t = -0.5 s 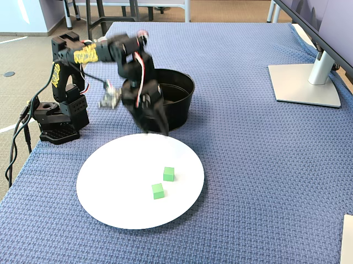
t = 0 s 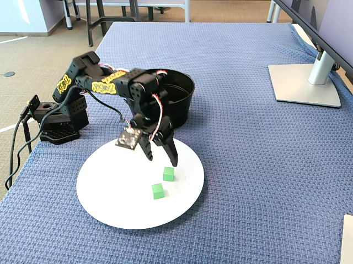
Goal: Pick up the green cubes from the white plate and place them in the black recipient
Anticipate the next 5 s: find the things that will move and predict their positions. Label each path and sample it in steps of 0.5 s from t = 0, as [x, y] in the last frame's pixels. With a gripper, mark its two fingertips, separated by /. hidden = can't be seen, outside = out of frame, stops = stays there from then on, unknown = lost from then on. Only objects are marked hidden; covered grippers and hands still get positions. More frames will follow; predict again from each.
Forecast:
green cube: [169, 174] [169, 174] [169, 174] [166, 174] [163, 174] [160, 137] [156, 100] [160, 91] [169, 100] stops
gripper: [154, 162]/[169, 166] [165, 164]/[181, 165] [164, 167]/[178, 169] [163, 172]/[171, 173] [162, 175]/[164, 175] [153, 140]/[155, 140] [152, 88]/[154, 87] [152, 82]/[165, 78] [149, 102]/[161, 99] [142, 170]/[158, 170] [151, 191]/[167, 184]

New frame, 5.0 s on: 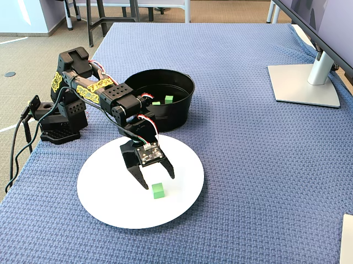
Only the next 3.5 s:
green cube: [158, 191] [153, 190] [149, 189] [149, 140] [150, 90] hidden hidden hidden
gripper: [151, 191]/[167, 184] [148, 201]/[163, 195] [148, 197]/[150, 197] [145, 114]/[147, 114] [152, 82]/[154, 81] [149, 89]/[163, 81] [121, 86]/[122, 86] [110, 117]/[110, 117]

